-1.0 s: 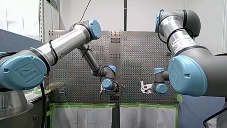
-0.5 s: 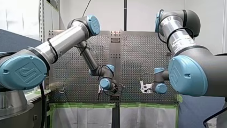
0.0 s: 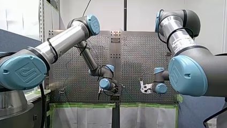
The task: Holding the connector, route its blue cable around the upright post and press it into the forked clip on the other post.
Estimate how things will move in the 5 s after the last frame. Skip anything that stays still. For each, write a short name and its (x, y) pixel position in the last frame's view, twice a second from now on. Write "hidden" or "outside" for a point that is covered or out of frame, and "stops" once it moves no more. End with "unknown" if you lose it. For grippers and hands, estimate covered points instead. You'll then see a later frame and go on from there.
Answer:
robot's left gripper: (117, 90) (117, 88) (120, 89) (120, 89) (120, 89) (119, 86) (115, 83) (111, 80) (107, 78) (103, 77) (99, 75)

